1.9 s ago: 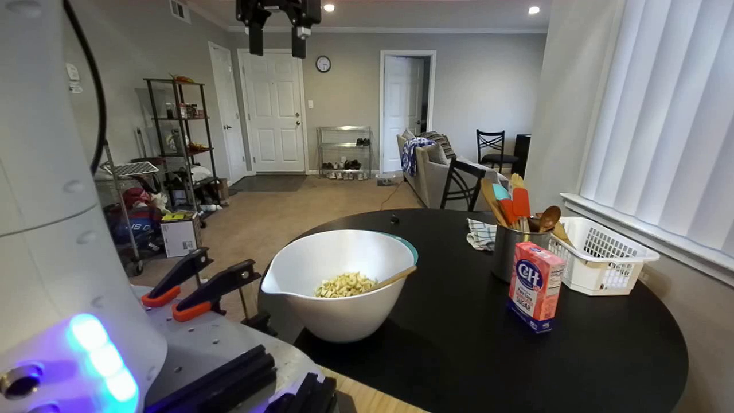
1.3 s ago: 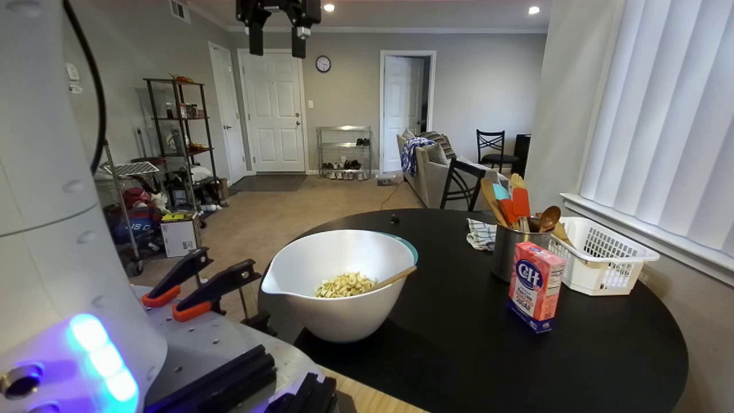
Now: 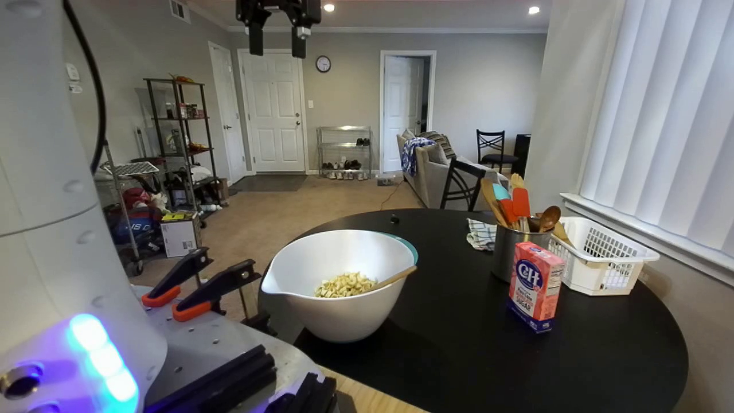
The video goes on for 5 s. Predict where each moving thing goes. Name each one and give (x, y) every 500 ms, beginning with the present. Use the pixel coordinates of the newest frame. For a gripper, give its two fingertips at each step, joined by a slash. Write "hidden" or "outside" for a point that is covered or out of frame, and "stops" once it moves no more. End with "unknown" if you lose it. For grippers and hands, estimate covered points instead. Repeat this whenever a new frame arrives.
gripper: (298, 57)/(260, 56) (353, 106)/(311, 95) (378, 155)/(335, 122) (375, 158)/(333, 124) (375, 159)/(334, 124) (381, 202)/(348, 162) (404, 229)/(371, 191) (404, 231)/(372, 192) (414, 236)/(381, 198) (435, 276)/(401, 237) (437, 300)/(407, 259)

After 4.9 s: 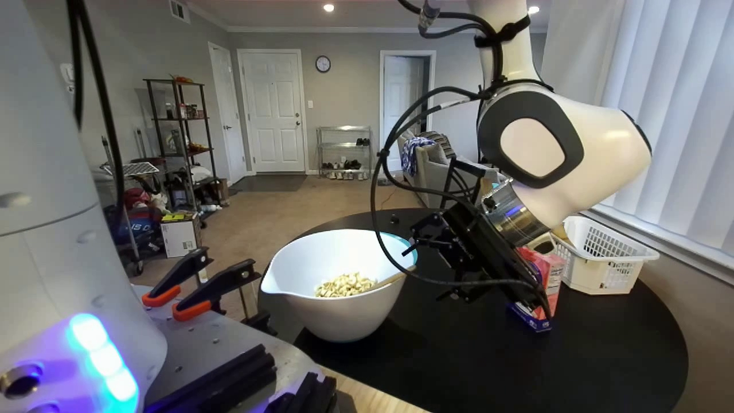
gripper: (436, 297)/(406, 257) (435, 296)/(406, 257) (435, 296)/(405, 256) (428, 307)/(398, 265) (415, 302)/(387, 260) (401, 290)/(373, 252) (407, 280)/(378, 243) (418, 286)/(387, 247) (410, 287)/(380, 247) (408, 279)/(379, 238) (402, 278)/(374, 237)

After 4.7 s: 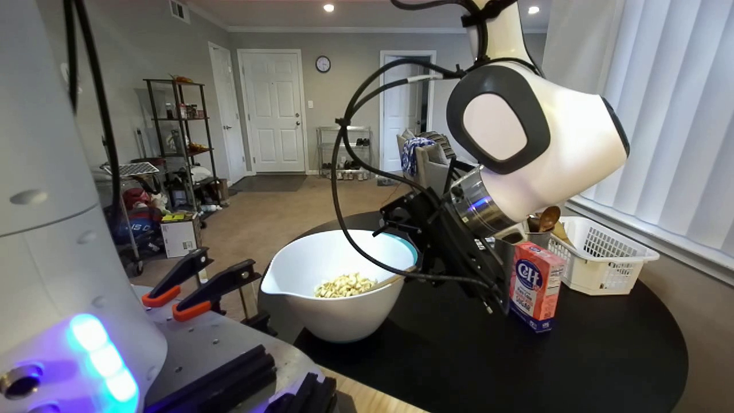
wooden spoon: (372, 289) (372, 289) (372, 289) (372, 289) (372, 289) (371, 288) (371, 284) (370, 280) (372, 271) (369, 250) (366, 229)
gripper: (405, 278)/(376, 237) (401, 279)/(374, 237) (400, 283)/(372, 241) (402, 286)/(374, 244) (407, 283)/(379, 242) (403, 284)/(379, 249) (390, 276)/(380, 262) (385, 271)/(381, 266) (403, 262)/(399, 257) (401, 230)/(396, 225) (391, 197)/(386, 194)

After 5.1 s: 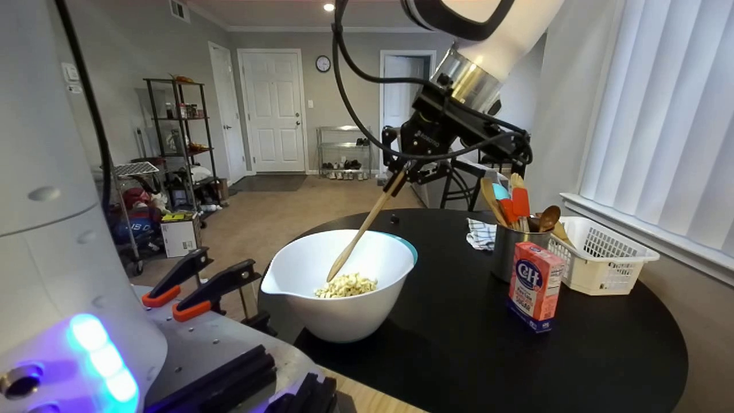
wooden spoon: (366, 226) (365, 228) (364, 230) (367, 232) (383, 232) (384, 231) (380, 232) (360, 235) (350, 237) (375, 239) (398, 240)
gripper: (391, 194)/(386, 191) (382, 196)/(377, 194) (378, 200)/(372, 198) (387, 195)/(381, 194) (401, 192)/(395, 192) (388, 200)/(382, 200) (395, 194)/(389, 195) (362, 197)/(357, 197) (349, 199)/(343, 198) (382, 204)/(376, 204) (409, 206)/(403, 206)

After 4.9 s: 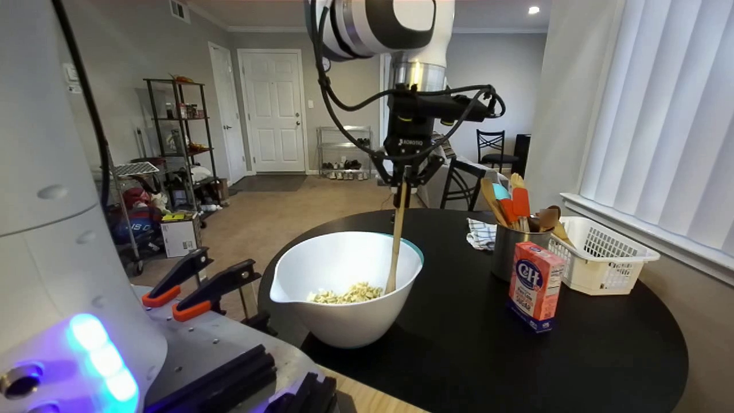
wooden spoon: (397, 240) (400, 240) (368, 236) (355, 243) (349, 256) (362, 255) (376, 253) (382, 252) (369, 252) (363, 254) (372, 258)
gripper: (403, 207)/(397, 207) (410, 201)/(404, 201) (375, 195)/(370, 195) (363, 203)/(358, 202) (360, 219)/(354, 218) (378, 225)/(372, 224) (399, 218)/(393, 218) (388, 211)/(383, 211) (369, 211)/(364, 211) (374, 217)/(369, 216) (383, 223)/(377, 223)

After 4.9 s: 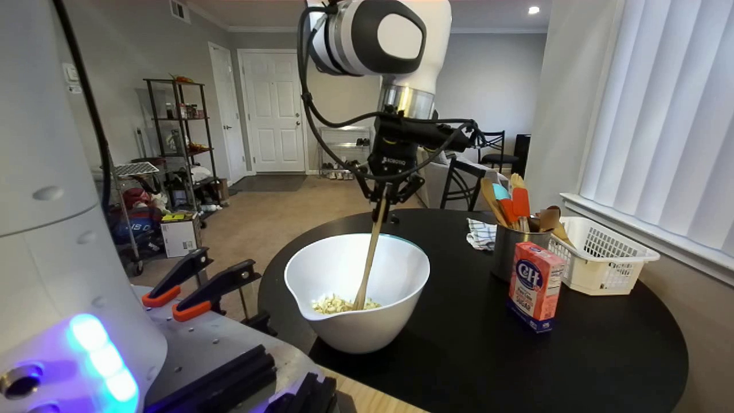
wooden spoon: (372, 257) (371, 264) (329, 262) (326, 254) (327, 248) (344, 251) (361, 257) (371, 260) (371, 260) (356, 262) (341, 265)
white mixing bowl: (357, 293) (356, 294) (339, 301) (335, 299) (333, 298) (333, 298) (330, 297) (327, 296) stops
popcorn: (345, 309) (344, 310) (325, 314) (321, 310) (319, 308) (322, 310) (320, 309) (315, 307) stops
gripper: (381, 222)/(376, 222) (386, 230)/(380, 229) (355, 219)/(349, 217) (354, 213)/(348, 210) (352, 207)/(347, 205) (364, 209)/(359, 207) (380, 221)/(374, 220) (385, 223)/(380, 222) (392, 227)/(386, 226) (373, 235)/(367, 233) (361, 232)/(355, 230)

